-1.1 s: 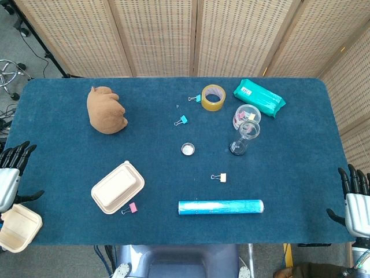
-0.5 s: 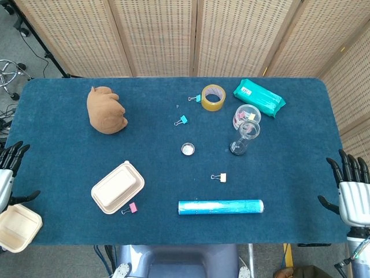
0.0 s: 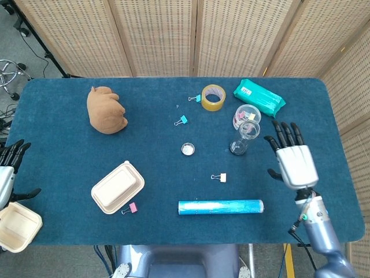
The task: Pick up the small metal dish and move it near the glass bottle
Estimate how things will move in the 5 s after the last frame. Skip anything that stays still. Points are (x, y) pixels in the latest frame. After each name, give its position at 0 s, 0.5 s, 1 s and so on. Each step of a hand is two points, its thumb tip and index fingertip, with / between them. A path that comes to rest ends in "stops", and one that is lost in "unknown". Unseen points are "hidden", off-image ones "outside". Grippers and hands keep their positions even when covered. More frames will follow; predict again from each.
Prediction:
small round metal dish: (188, 149) (188, 149) (188, 149) (188, 149) (188, 149) (188, 149) (188, 149) (187, 146) (197, 132) (228, 117) (258, 119)
left robot hand: (40, 190)/(30, 144) (39, 190)/(29, 143) (35, 189)/(23, 142) (36, 189)/(24, 142) (38, 189)/(26, 143) (37, 188)/(25, 142) (38, 188)/(27, 142) (39, 188)/(29, 142) (41, 190)/(32, 144) (44, 189)/(36, 143) (47, 186)/(39, 140)
right robot hand: (269, 170)/(265, 137) (218, 155)/(210, 133) (201, 150)/(195, 134) (189, 150)/(185, 138) (184, 151)/(182, 140) (185, 150)/(183, 141) (185, 149)/(184, 142) (185, 146)/(184, 139) (197, 133)/(196, 124) (229, 118)/(227, 109) (259, 120)/(258, 112)

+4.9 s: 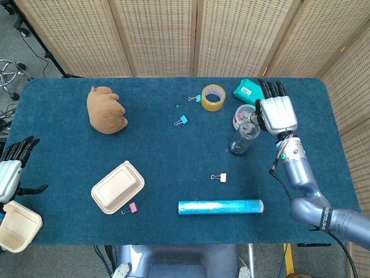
small round metal dish: (257, 118) (260, 124) (257, 126) (250, 128) stops
right robot hand: (259, 119)/(257, 111) (261, 125)/(260, 116) (258, 127)/(257, 119) (250, 128)/(248, 120) (246, 130)/(244, 122) (250, 126)/(243, 108) (261, 135)/(255, 126) (262, 141)/(255, 131) (260, 138)/(253, 130) stops

